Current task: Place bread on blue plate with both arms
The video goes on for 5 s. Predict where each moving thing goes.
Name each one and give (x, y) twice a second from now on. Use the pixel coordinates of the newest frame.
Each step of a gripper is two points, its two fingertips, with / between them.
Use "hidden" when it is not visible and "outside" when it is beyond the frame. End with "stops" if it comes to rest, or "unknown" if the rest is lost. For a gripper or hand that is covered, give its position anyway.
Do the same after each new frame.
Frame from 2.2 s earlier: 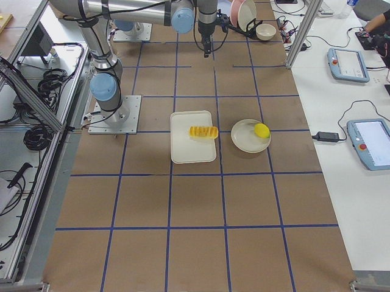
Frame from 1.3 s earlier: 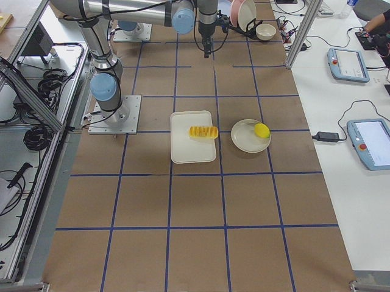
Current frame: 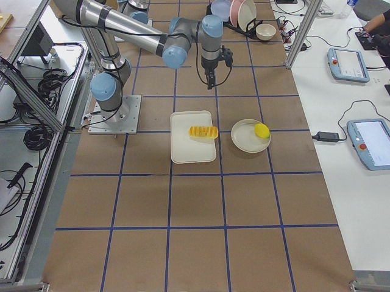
yellow ridged bread: (204, 132) (204, 132) (204, 132) (204, 132) (204, 132) (204, 132) (204, 133) (204, 133) (203, 111) (203, 89) (202, 75)
blue plate: (222, 10) (222, 10) (222, 10) (222, 10) (222, 10) (222, 10) (221, 9) (221, 8) (216, 10) (211, 12) (210, 20)
left gripper: (210, 89)/(211, 85) (206, 105)/(207, 101) (203, 115)/(204, 110) (200, 120)/(201, 115) (202, 127)/(202, 122) (204, 134)/(204, 129) (206, 139)/(205, 133) (207, 143)/(206, 135) (205, 118)/(205, 112) (203, 94)/(203, 88) (202, 79)/(202, 74)

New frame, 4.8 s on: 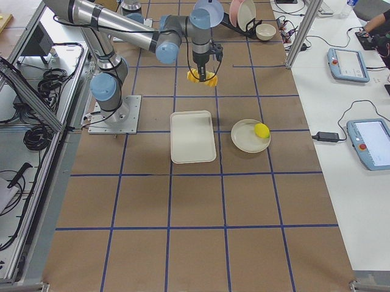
yellow ridged bread: (202, 78) (203, 73) (203, 68) (203, 62) (207, 54) (211, 45) (213, 47) (215, 53) (217, 59) (216, 66) (216, 68)
blue plate: (209, 13) (212, 28) (215, 42) (217, 57) (217, 61) (216, 63) stops
left gripper: (202, 82)/(202, 77) (202, 76)/(202, 72) (202, 71)/(202, 66) (202, 65)/(202, 61) (206, 57)/(206, 53) (210, 48)/(211, 44) (213, 49)/(214, 45) (215, 55)/(216, 51) (217, 59)/(218, 55) (220, 58)/(220, 53) (224, 59)/(224, 54)
right gripper: (211, 3)/(211, 1) (213, 18)/(213, 15) (216, 32)/(216, 29) (219, 47)/(219, 43) outside outside outside outside outside outside outside

